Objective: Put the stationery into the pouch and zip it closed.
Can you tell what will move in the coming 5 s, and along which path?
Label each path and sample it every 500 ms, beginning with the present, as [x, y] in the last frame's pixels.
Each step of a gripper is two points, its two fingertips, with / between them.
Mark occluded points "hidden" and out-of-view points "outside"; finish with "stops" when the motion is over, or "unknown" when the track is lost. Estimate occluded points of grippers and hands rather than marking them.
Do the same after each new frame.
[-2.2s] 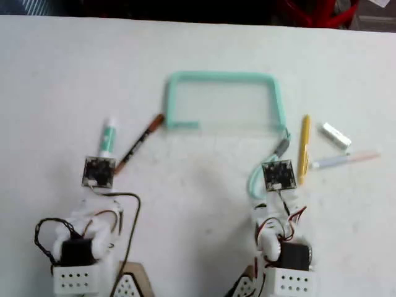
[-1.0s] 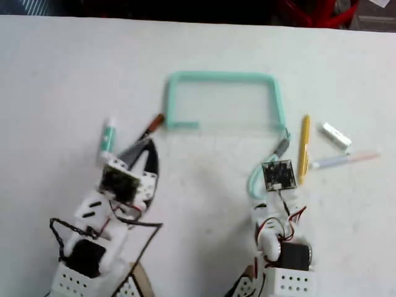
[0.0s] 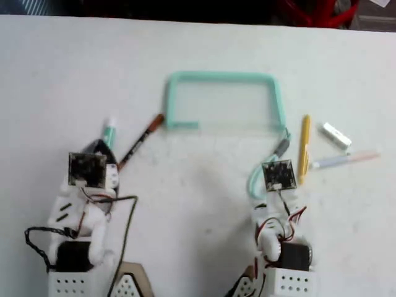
left gripper: [98, 139]/[101, 140] [100, 145]/[103, 146] [96, 151]/[99, 153] [94, 159]/[97, 161] [96, 171]/[99, 173] [99, 183]/[101, 186] [100, 177]/[102, 179] [99, 176]/[101, 178] [109, 163]/[111, 167] [128, 158]/[129, 163] [136, 162]/[162, 182]
right gripper: [273, 176]/[277, 176] [273, 176]/[277, 176] [273, 176]/[277, 176] [287, 172]/[290, 172] [309, 166]/[311, 165] [330, 160]/[333, 158] [318, 170]/[321, 167] [309, 174]/[312, 171] [313, 169]/[316, 165] [315, 161]/[318, 156] [298, 160]/[303, 156]

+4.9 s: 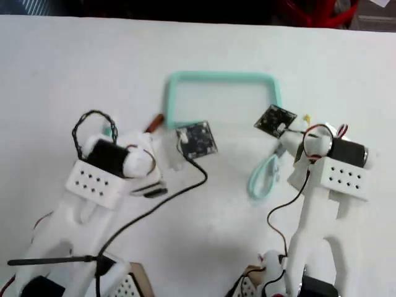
left gripper: [140, 167]/[166, 191] [123, 140]/[148, 148] [104, 125]/[131, 127] [114, 128]/[136, 133] [108, 127]/[123, 128] [120, 130]/[135, 133] [121, 129]/[136, 131] [122, 129]/[137, 132] [120, 129]/[135, 132] stops
right gripper: [303, 161]/[308, 157] [280, 156]/[285, 152] [277, 148]/[285, 145] [274, 152]/[284, 149] [274, 150]/[288, 148] [278, 153]/[293, 151] [276, 155]/[291, 152] [276, 155]/[291, 152] [276, 152]/[291, 150] [276, 150]/[291, 149] [275, 147]/[291, 147]

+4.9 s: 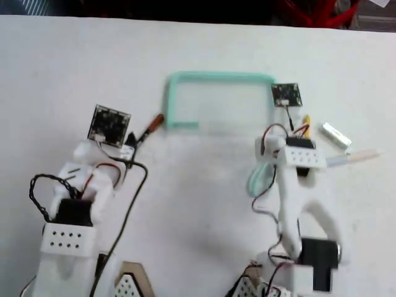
clear zipper pouch with teal trim: [224, 102] [224, 102] [224, 102] [221, 99] [226, 105] [223, 120] [215, 119] [210, 113] [206, 110] [203, 125] [205, 125]
left gripper: [118, 129]/[132, 131] [118, 129]/[132, 132] [118, 129]/[132, 132] [128, 129]/[144, 134] [159, 136]/[192, 179] [187, 144]/[223, 189] [193, 128]/[232, 160] [191, 115]/[219, 134] [189, 121]/[205, 124] [181, 139]/[201, 143] [181, 141]/[200, 146]
right gripper: [275, 148]/[291, 147] [275, 146]/[291, 146] [278, 148]/[286, 148] [282, 126]/[290, 126] [277, 113]/[286, 110] [259, 122]/[272, 118] [240, 123]/[255, 117] [228, 124]/[243, 118] [224, 121]/[240, 115] [224, 106]/[237, 100] [237, 94]/[248, 89]

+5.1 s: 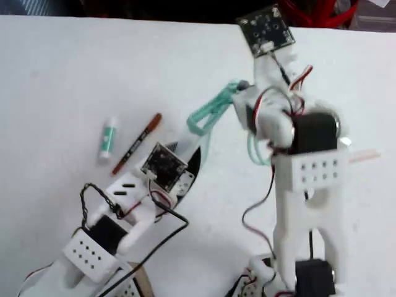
clear zipper pouch with teal trim: [205, 125] [208, 127] [200, 136] [193, 145] [186, 155] [183, 147] [179, 140] [181, 138] stops
left gripper: [181, 141]/[200, 146] [184, 144]/[204, 149] [180, 147]/[204, 158] [177, 151]/[205, 166] [174, 154]/[206, 174] [162, 151]/[189, 162] [151, 147]/[171, 149] [153, 143]/[174, 145] [156, 140]/[178, 143] [158, 139]/[184, 145] [158, 139]/[185, 145]
right gripper: [240, 92]/[251, 87] [263, 82]/[272, 79] [247, 90]/[257, 86] [230, 97]/[241, 92] [214, 104]/[226, 98] [217, 108]/[229, 102] [219, 113]/[232, 106] [230, 106]/[240, 103] [259, 108]/[270, 107] [314, 120]/[333, 121] [329, 131]/[342, 129]

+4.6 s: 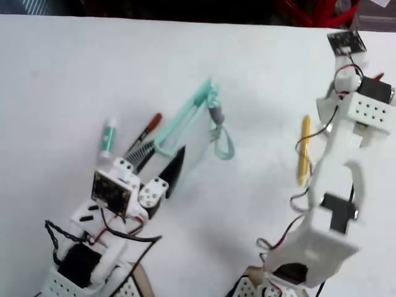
white and blue eraser: hidden hidden hidden hidden hidden [194, 96] [171, 97] [165, 101] [168, 99] [186, 95] [187, 93]
right gripper: [325, 123]/[345, 124] [330, 133]/[342, 131] [341, 126]/[350, 122] [346, 109]/[356, 104] [290, 104]/[302, 99] [189, 104]/[205, 93] [166, 105]/[181, 95] [159, 108]/[173, 101] [162, 107]/[178, 98] [179, 111]/[197, 100] [182, 114]/[189, 109]

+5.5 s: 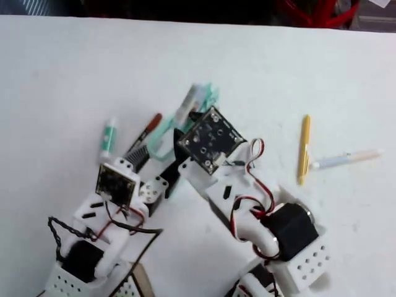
clear zipper pouch with teal trim: [182, 141] [181, 140] [180, 138] [179, 137] [179, 137] [177, 136] [171, 131] stops
yellow pen: [304, 150] [304, 150] [304, 150] [304, 150] [304, 150] [304, 150] [304, 150] [292, 139] [280, 129] [259, 108] [211, 62]
left gripper: [158, 142]/[187, 150] [157, 142]/[187, 149] [156, 142]/[186, 148] [155, 141]/[186, 148] [155, 141]/[186, 147] [153, 140]/[185, 146] [145, 137]/[178, 142] stops
right gripper: [175, 128]/[189, 114] [180, 111]/[191, 102] [184, 94]/[192, 90] [226, 86]/[234, 83] [304, 118]/[316, 115] [302, 123]/[316, 123] [301, 126]/[310, 126] [287, 109]/[297, 108] [272, 92]/[284, 90] [248, 72]/[262, 69] [199, 45]/[215, 38]

